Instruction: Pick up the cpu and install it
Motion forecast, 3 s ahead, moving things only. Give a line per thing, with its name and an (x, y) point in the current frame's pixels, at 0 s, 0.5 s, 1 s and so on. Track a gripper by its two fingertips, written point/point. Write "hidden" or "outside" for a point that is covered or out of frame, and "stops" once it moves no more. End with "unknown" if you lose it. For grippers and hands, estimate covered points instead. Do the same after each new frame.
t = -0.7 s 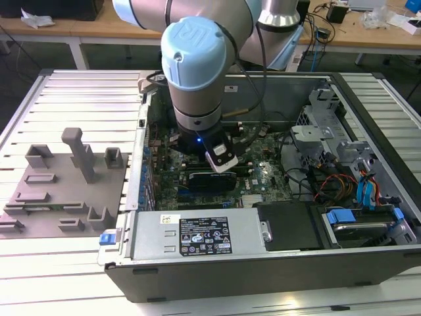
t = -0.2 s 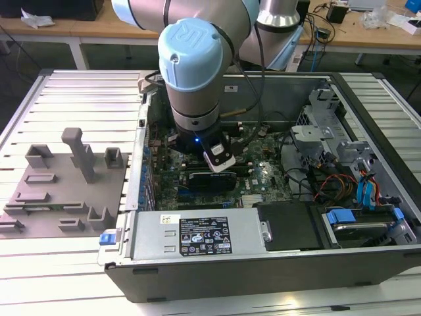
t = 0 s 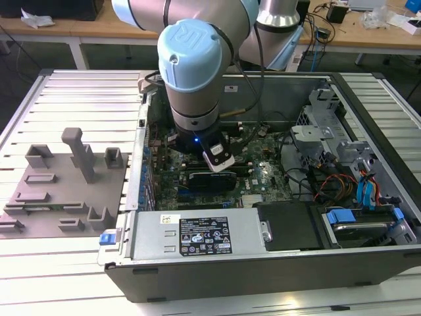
gripper: (202, 158)/(201, 158) (201, 158)/(201, 158) (202, 153)/(201, 153) (207, 154)/(207, 154) (216, 152)/(216, 152) (222, 147)/(222, 147) (223, 145)/(223, 145)

